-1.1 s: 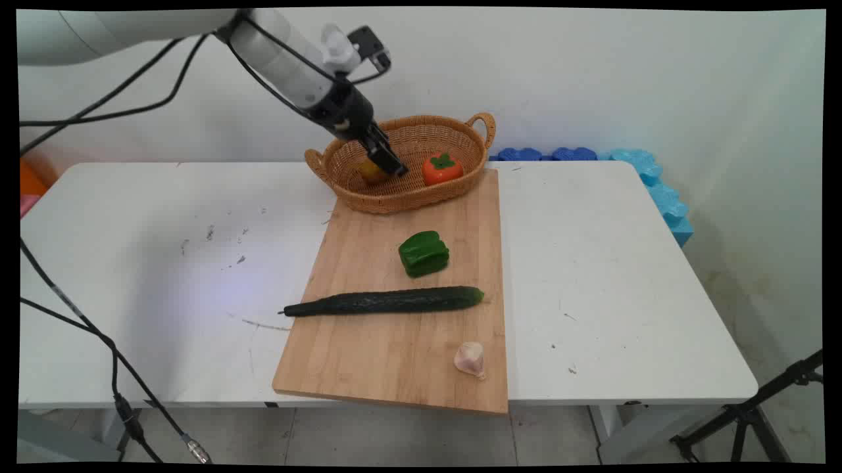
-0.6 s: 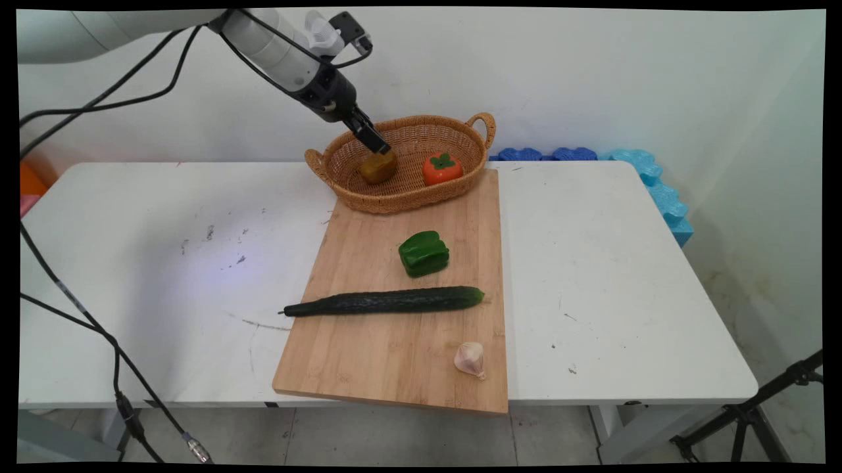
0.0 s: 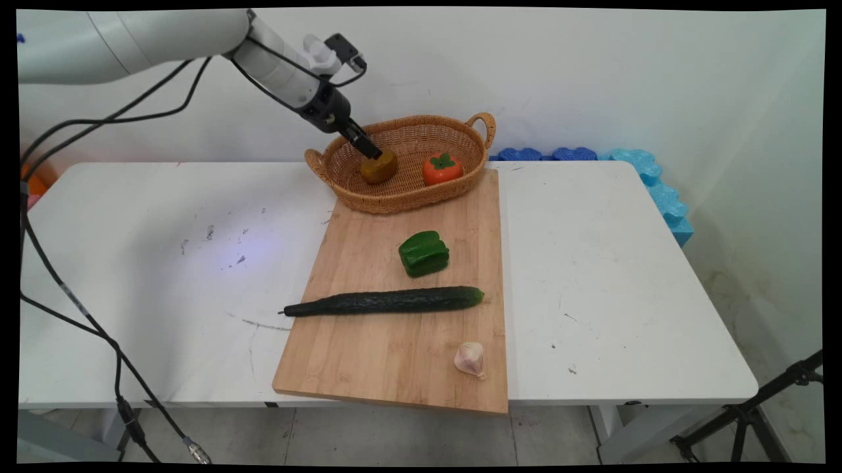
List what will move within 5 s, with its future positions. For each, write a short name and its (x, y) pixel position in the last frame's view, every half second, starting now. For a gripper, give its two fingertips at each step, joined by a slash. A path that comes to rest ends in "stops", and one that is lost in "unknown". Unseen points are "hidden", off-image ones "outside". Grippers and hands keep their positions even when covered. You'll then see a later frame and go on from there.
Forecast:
brown kiwi fruit: (379, 166) (379, 166) (380, 165) (381, 163) (385, 147) (383, 131) (376, 134) (366, 164) (356, 204) (353, 235) (354, 248)
black robot gripper: (376, 158)/(380, 151) (380, 170)/(383, 162) (384, 173)/(385, 156) (385, 171)/(386, 155) (389, 156)/(390, 140) (387, 139)/(390, 124) (378, 144)/(381, 127) (365, 175)/(370, 157) (355, 215)/(360, 196) (352, 246)/(357, 227) (354, 259)/(358, 240)

